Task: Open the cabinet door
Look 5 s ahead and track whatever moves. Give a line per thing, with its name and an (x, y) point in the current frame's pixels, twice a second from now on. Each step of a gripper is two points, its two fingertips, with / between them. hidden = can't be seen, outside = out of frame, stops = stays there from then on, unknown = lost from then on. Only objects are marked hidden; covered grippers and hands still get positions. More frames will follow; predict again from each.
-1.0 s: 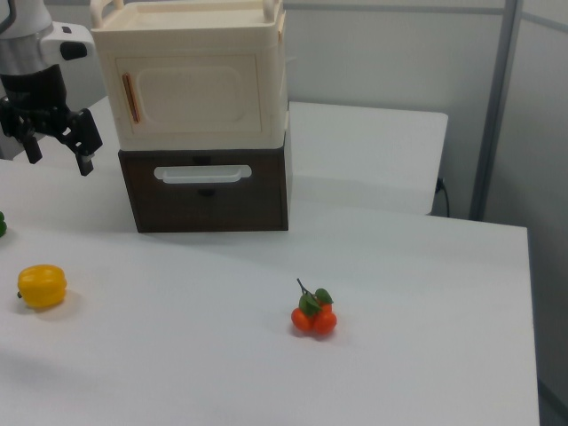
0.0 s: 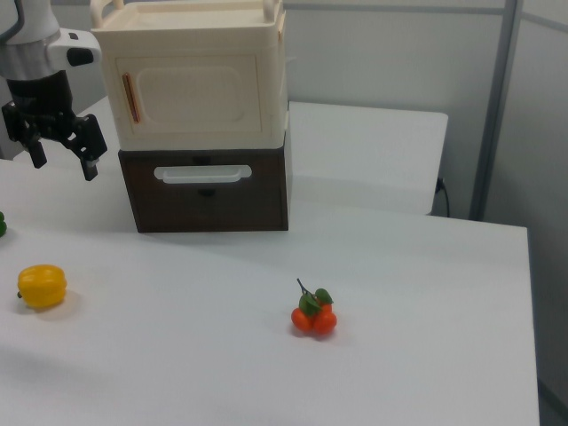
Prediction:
gripper: (91, 178)/(44, 167) (101, 154)/(55, 145) (113, 112)/(72, 103) (118, 99)/(87, 94) (129, 97)/(107, 94) (134, 87)/(113, 86) (140, 87)/(121, 88) (133, 88)/(127, 89) (129, 96)/(123, 97) (153, 114)/(111, 112) (135, 119)/(96, 105)

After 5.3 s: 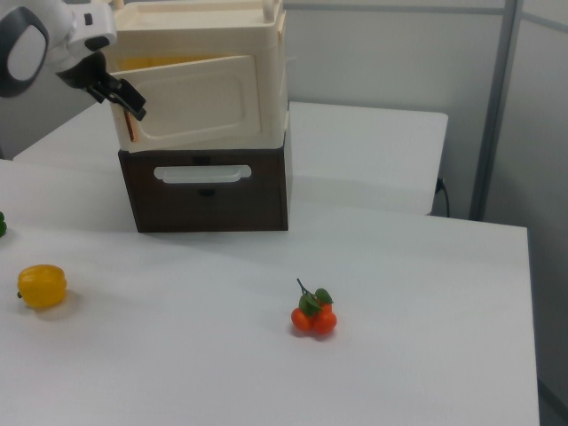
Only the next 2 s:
cream cabinet door with copper handle: (187, 104) (206, 110) (225, 117) (247, 121) (281, 118)
gripper: (141, 116)/(105, 100) (163, 123)/(129, 108) (187, 161)/(156, 141) (239, 188)/(211, 163) (183, 188)/(156, 164)

